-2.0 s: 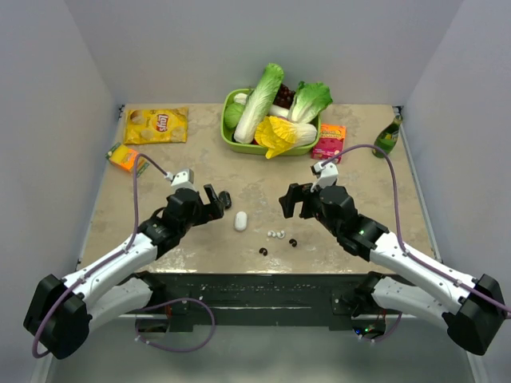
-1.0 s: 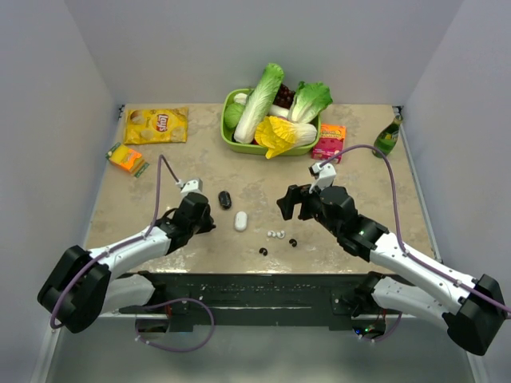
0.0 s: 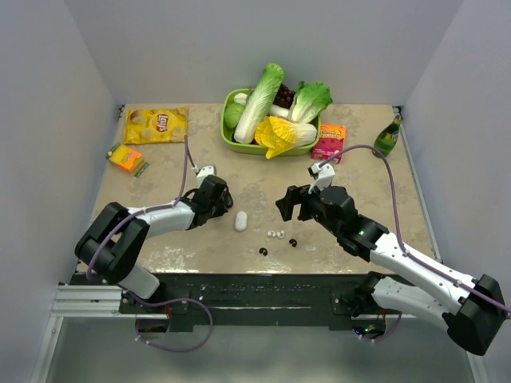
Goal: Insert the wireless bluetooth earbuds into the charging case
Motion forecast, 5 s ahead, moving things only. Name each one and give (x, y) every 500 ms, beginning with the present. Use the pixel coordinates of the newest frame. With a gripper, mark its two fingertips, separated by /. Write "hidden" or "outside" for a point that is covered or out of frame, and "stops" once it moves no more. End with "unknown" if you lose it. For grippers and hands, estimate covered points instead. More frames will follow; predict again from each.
black charging case: (228, 200) (230, 198) (232, 196) hidden hidden hidden hidden hidden (233, 200) (243, 209) (248, 213)
robot's left gripper: (221, 207)/(221, 207) (227, 204)/(227, 204) (222, 193)/(226, 192) (211, 192)/(237, 196) (219, 192)/(243, 200) (218, 194)/(241, 203) (221, 195)/(241, 202) (220, 189)/(238, 195) (228, 187)/(244, 200) (240, 199)/(252, 217) (246, 205)/(258, 224)
robot's right gripper: (277, 202)/(301, 195) (278, 201)/(301, 195) (280, 203)/(303, 196) (279, 204)/(302, 196) (278, 205)/(301, 197) (278, 205)/(301, 197) (278, 204)/(301, 197) (279, 203)/(302, 195) (270, 186)/(294, 176) (258, 204)/(281, 192) (248, 214)/(269, 200)

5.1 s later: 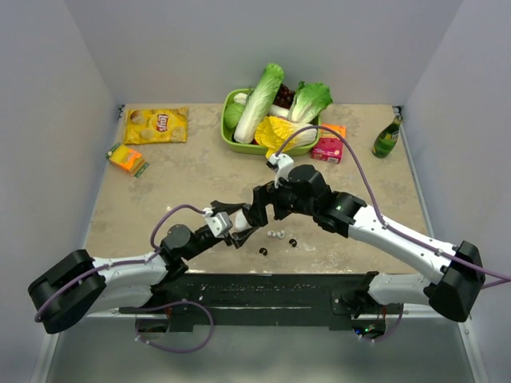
black charging case: (249, 214) (249, 214) (248, 214) (249, 213) (249, 213) (249, 213) (250, 213) (262, 208) (267, 215) (267, 226) (266, 229)
robot's left gripper: (247, 205)/(259, 224) (246, 205)/(259, 224) (244, 205)/(257, 224) (243, 204)/(256, 223) (243, 204)/(256, 223) (243, 204)/(256, 223) (243, 204)/(257, 223) (245, 199)/(263, 222) (253, 209)/(267, 235) (258, 216)/(266, 241) (263, 222)/(267, 245)
robot's right gripper: (248, 214)/(269, 201) (248, 214)/(270, 201) (250, 210)/(273, 199) (255, 206)/(278, 195) (252, 207)/(265, 199) (252, 206)/(260, 201) (254, 205)/(254, 205) (266, 196)/(266, 195) (269, 205)/(269, 204) (269, 214)/(270, 213) (266, 219)/(266, 219)

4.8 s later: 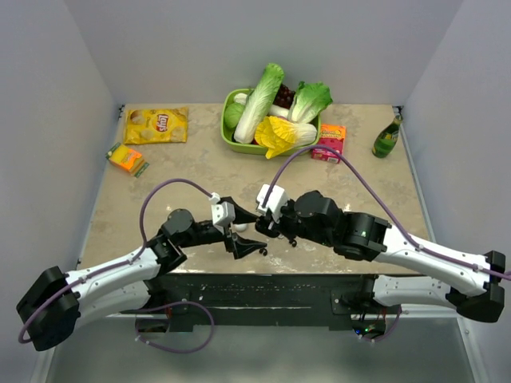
black charging case: (267, 227) (265, 233) (264, 234) (264, 233) (265, 232) (265, 232) (265, 232) (265, 232) (260, 230) (251, 230) (244, 231)
robot's left gripper: (261, 220)/(266, 243) (266, 226)/(267, 244) (267, 227)/(268, 242) (268, 226)/(269, 244) (268, 229)/(269, 241) (268, 224)/(270, 242) (269, 229)/(269, 239) (269, 231)/(269, 239) (265, 231)/(266, 238) (249, 234)/(251, 242) (247, 231)/(249, 239)
robot's right gripper: (267, 216)/(268, 216) (264, 222)/(264, 221) (263, 223)/(263, 222) (263, 223)/(263, 223) (263, 222)/(264, 221) (264, 221)/(264, 221) (264, 221)/(264, 220) (264, 221)/(264, 220) (258, 225)/(268, 206) (286, 220)/(299, 214) (289, 232)/(299, 229)

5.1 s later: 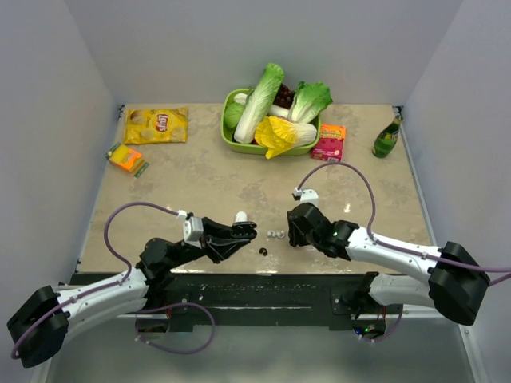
robot's right gripper: (290, 234)/(299, 232) (293, 240)/(302, 239) (292, 241)/(301, 240) (288, 241)/(295, 240) (287, 241)/(292, 241) (288, 242)/(299, 241) (277, 245)/(286, 241) (268, 256)/(277, 251) (265, 251)/(272, 247) (263, 249)/(271, 245) (258, 249)/(266, 244)

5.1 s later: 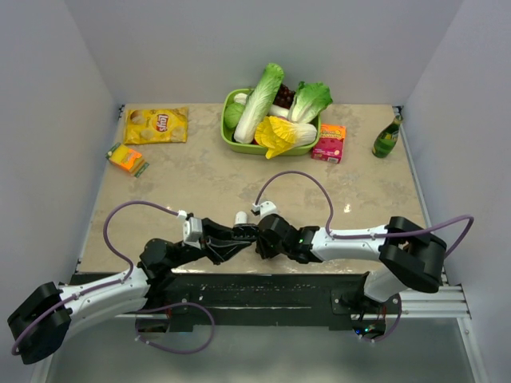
black charging case: (246, 232) (246, 233) (247, 233) (247, 232) (250, 234) (253, 240) (255, 242) stops
robot's left gripper: (249, 233)/(251, 241) (249, 234)/(251, 242) (249, 234)/(251, 242) (249, 232)/(251, 240) (253, 236)/(255, 243) (257, 244)/(257, 251) (260, 245)/(260, 253) stops
robot's right gripper: (258, 248)/(264, 244) (257, 251)/(259, 249) (265, 253)/(268, 252) (274, 226)/(276, 224) (272, 239)/(274, 236) (269, 243)/(270, 240) (263, 246)/(264, 243) (262, 246)/(263, 243) (263, 247)/(264, 244) (263, 250)/(265, 243) (265, 245)/(266, 241)

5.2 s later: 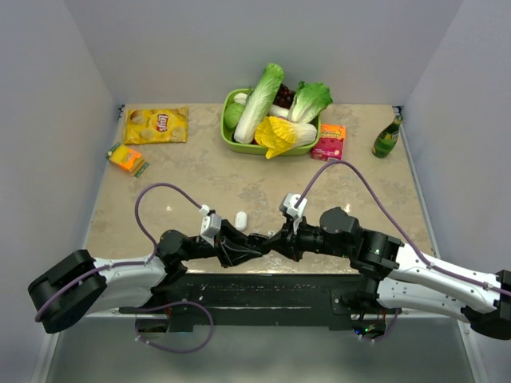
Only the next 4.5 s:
robot's left gripper: (262, 245)/(262, 253) (262, 247)/(262, 254) (264, 252)/(263, 260) (266, 251)/(264, 259) (266, 248)/(265, 256) (261, 249)/(260, 257) (254, 249)/(253, 258) stops
robot's right gripper: (266, 243)/(266, 242) (265, 245)/(266, 244) (269, 246)/(269, 245) (269, 249)/(269, 249) (269, 255)/(272, 244) (294, 218)/(305, 211) (291, 249)/(296, 248) (284, 254)/(290, 252) (291, 255)/(292, 255) (294, 246)/(295, 246)

